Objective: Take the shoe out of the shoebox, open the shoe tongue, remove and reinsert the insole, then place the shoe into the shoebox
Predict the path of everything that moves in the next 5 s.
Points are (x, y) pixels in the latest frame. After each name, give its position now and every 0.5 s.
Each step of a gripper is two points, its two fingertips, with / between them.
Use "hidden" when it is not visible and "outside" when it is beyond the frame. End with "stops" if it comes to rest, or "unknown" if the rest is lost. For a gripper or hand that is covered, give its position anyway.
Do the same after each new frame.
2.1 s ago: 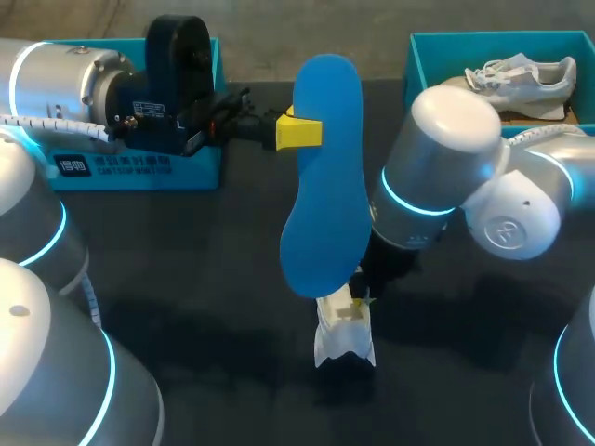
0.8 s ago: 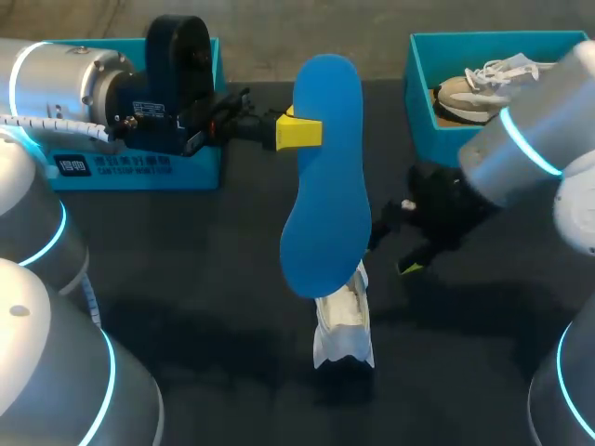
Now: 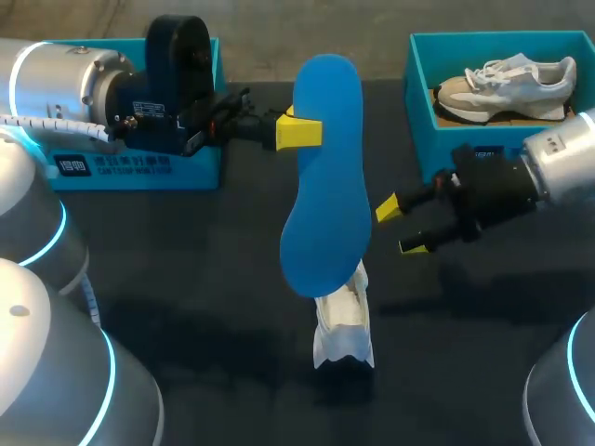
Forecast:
black and blue insole: (326, 182) (326, 182) (326, 182) (313, 160) (302, 149) (290, 138) (285, 139) (290, 168) (292, 181) (292, 188) (289, 187)
robot's left gripper: (321, 131)/(320, 132) (321, 131)/(320, 132) (321, 131)/(320, 132) (305, 124)/(304, 126) (303, 121)/(303, 124) (291, 120)/(290, 123) (280, 136)/(279, 139) (282, 169)/(281, 171) (288, 196)/(288, 198) (284, 208)/(284, 209) (282, 211)/(282, 211)
robot's right gripper: (378, 219)/(399, 247) (380, 208)/(392, 241) (376, 195)/(384, 230) stops

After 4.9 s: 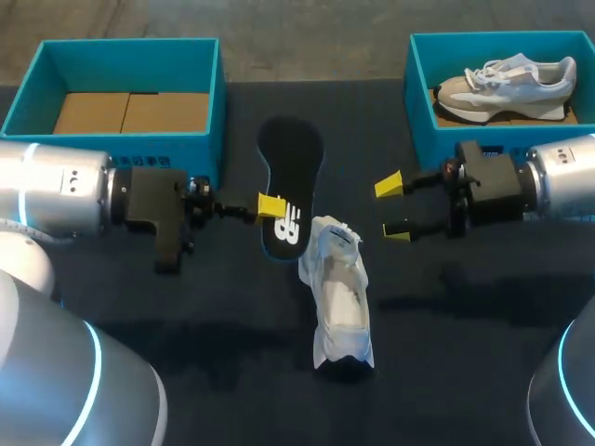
robot's right gripper: (376, 195)/(383, 229) (375, 195)/(383, 229) (375, 195)/(383, 229) (359, 177)/(369, 212) (334, 160)/(344, 192) (312, 155)/(321, 182) (305, 175)/(310, 189) (305, 181)/(310, 196) (307, 165)/(319, 203) (297, 178)/(302, 197) (294, 184)/(294, 186)

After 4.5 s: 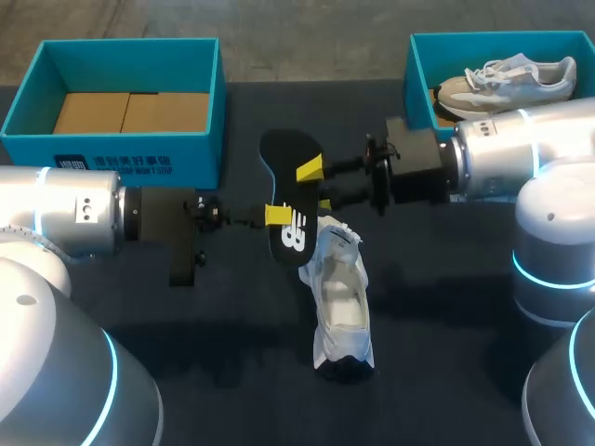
black and blue insole: (292, 195) (295, 195) (298, 195) (301, 199) (304, 207) (306, 215) (305, 220) stops
robot's left gripper: (289, 218)/(289, 218) (289, 218)/(288, 218) (283, 211)/(277, 216) (246, 199)/(236, 221) (218, 174)/(197, 209) (219, 155)/(190, 197) (223, 105)/(182, 149) (267, 98)/(216, 138) (304, 105)/(248, 133) (325, 115)/(266, 130) (313, 117)/(252, 131)
robot's right gripper: (297, 178)/(302, 197) (294, 184)/(294, 186) (296, 183)/(297, 185) (307, 197)/(307, 198) (309, 205)/(309, 206) (310, 213)/(310, 215) stops

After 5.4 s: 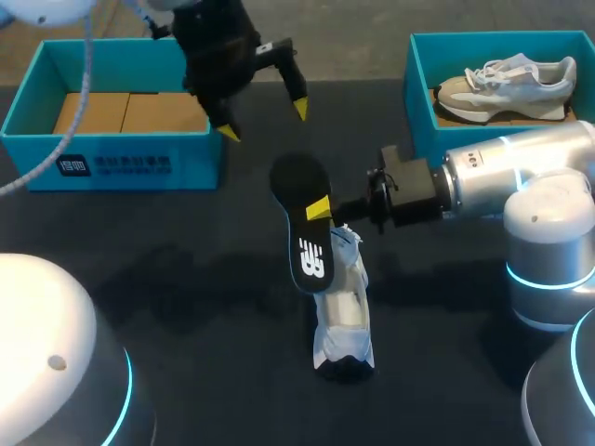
robot's left gripper: (298, 117)/(241, 137) (257, 145)/(203, 169) (222, 161)/(183, 195) (217, 174)/(199, 211) (232, 161)/(241, 199) (257, 164)/(262, 197) (269, 178)/(270, 201) (287, 179)/(286, 197) (297, 180)/(296, 195) (302, 188)/(302, 190) (299, 191)/(299, 194)
robot's right gripper: (307, 216)/(308, 218) (307, 216)/(308, 218) (307, 216)/(308, 218) (307, 216)/(308, 218) (304, 209)/(304, 210) (301, 210)/(301, 212) (301, 210)/(301, 211) (301, 210)/(301, 211) (299, 215)/(299, 216) (299, 215)/(299, 216) (302, 211)/(308, 232)

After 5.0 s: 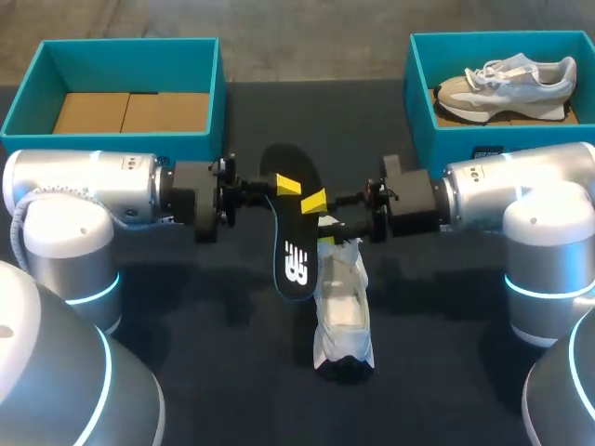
black and blue insole: (294, 220) (278, 233) (277, 268) (281, 277) (290, 294) (299, 305) (305, 310) (310, 313) (316, 322) (323, 330) (330, 327)
robot's left gripper: (299, 191)/(299, 194) (286, 203)/(286, 206) (287, 234)/(286, 238) (293, 245)/(292, 248) (305, 272)/(304, 275) (307, 273)/(306, 277) (318, 287)/(317, 291) (321, 290)/(320, 294) (331, 307)/(330, 311) (340, 315)/(340, 319) (346, 312)/(345, 315)
robot's right gripper: (302, 211)/(308, 232) (325, 219)/(337, 250) (367, 252)/(385, 274) (389, 251)/(404, 270) (422, 293)/(430, 285) (419, 299)/(426, 282) (415, 330)/(421, 294) (407, 342)/(420, 304) (404, 362)/(415, 316) (403, 372)/(413, 325) (402, 373)/(411, 325)

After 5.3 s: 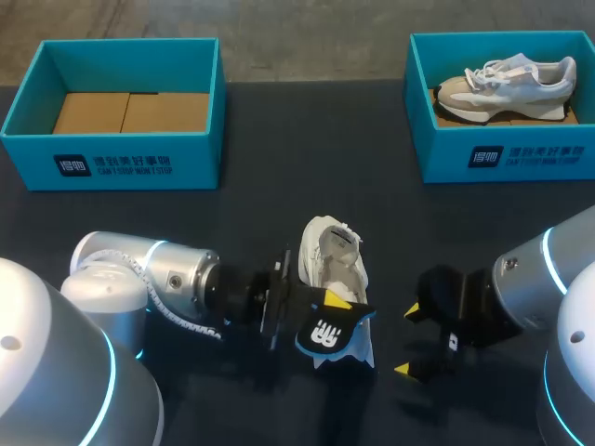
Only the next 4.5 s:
black and blue insole: (333, 326) (337, 326) (340, 326) (337, 329) (341, 324) (345, 320) (351, 318) (354, 318) (347, 324) (345, 326)
robot's left gripper: (350, 311)/(349, 315) (354, 309)/(354, 313) (358, 312)/(357, 316) (355, 314)/(355, 318) (355, 313)/(355, 316) (362, 306)/(361, 309) (370, 303)/(370, 307) (370, 305)/(369, 309) (361, 310)/(361, 314) (356, 312)/(356, 315)
robot's right gripper: (401, 371)/(410, 323) (400, 363)/(409, 317) (392, 362)/(402, 316) stops

